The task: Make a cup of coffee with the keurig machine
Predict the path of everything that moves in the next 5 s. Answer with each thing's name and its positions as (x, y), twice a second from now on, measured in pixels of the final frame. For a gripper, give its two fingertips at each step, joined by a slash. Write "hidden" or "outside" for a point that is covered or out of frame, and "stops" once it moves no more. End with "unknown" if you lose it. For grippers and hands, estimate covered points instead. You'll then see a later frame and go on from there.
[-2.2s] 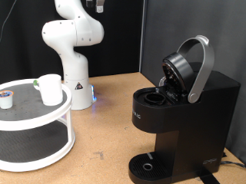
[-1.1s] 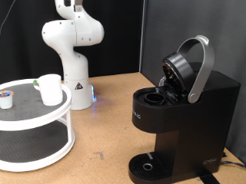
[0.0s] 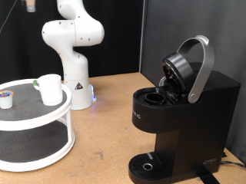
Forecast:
white robot gripper: (31, 11)/(25, 5) (13, 13)/(9, 5) (7, 25)/(4, 15) (2, 47)/(1, 36) (3, 64)/(2, 52) (4, 81)/(3, 68) (4, 92)/(4, 79) (5, 98)/(4, 85) (5, 102)/(4, 90) (4, 102)/(4, 95) (4, 98)/(4, 92)

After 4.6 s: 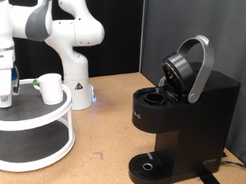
white coffee pod with orange rim: (5, 99) (5, 95) (14, 87) (22, 79) (33, 70) (44, 64) (54, 60) (67, 52) (88, 58) (100, 51) (119, 49)
white robot gripper: (4, 101)/(4, 95) (4, 97)/(4, 92) (13, 89)/(12, 83) (22, 80)/(21, 75) (33, 71)/(32, 66) (43, 65)/(42, 60) (53, 61)/(51, 57) (66, 53)/(64, 49) (88, 59)/(84, 54) (101, 52)/(96, 48) (120, 50)/(115, 45)

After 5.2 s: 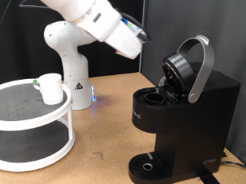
white coffee pod with orange rim: (127, 48) (141, 48) (141, 50) (142, 66) (145, 77) (148, 85) (151, 88) (152, 91) stops
white robot gripper: (129, 49)/(123, 45) (143, 48)/(137, 44) (143, 51)/(137, 46) (144, 67)/(138, 62) (147, 79)/(141, 73) (150, 86)/(145, 81) (153, 90)/(147, 84) (154, 92)/(148, 87) (155, 94)/(149, 88) (159, 97)/(147, 85) (167, 88)/(153, 75)

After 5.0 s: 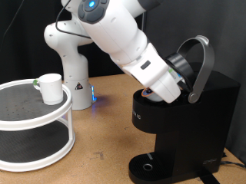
white coffee pod with orange rim: (153, 92) (153, 92) (153, 92) (153, 92) (155, 94) (156, 95) (155, 95) stops
white robot gripper: (167, 88)/(153, 75) (161, 72)/(148, 61) (153, 72)/(148, 67) (154, 79)/(152, 76) (159, 79)/(157, 76) (163, 77)/(160, 75) (159, 74)/(157, 72) (153, 81)/(151, 79) (153, 84)/(151, 81) stops

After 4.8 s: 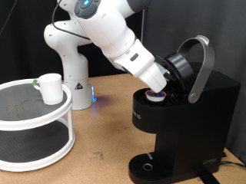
white robot gripper: (156, 87)/(154, 84) (152, 80)/(149, 77) (149, 73)/(144, 71) (145, 51)/(135, 48) (147, 28)/(131, 26) outside outside outside outside (242, 11)/(215, 10) (231, 23)/(215, 22)

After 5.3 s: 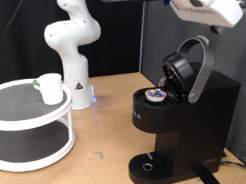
black Keurig lid with silver handle: (188, 69) (185, 69) (179, 70) (173, 76) (169, 84) (166, 90) (165, 92) stops
white robot gripper: (222, 32)/(215, 31) (207, 39)/(204, 38) (192, 39)/(188, 37) (171, 47)/(167, 45) (154, 67)/(151, 65) (140, 86)/(138, 83) (138, 95)/(135, 93) (137, 93)/(134, 91) (135, 87)/(132, 85) (136, 73)/(133, 71) (135, 72)/(132, 71)

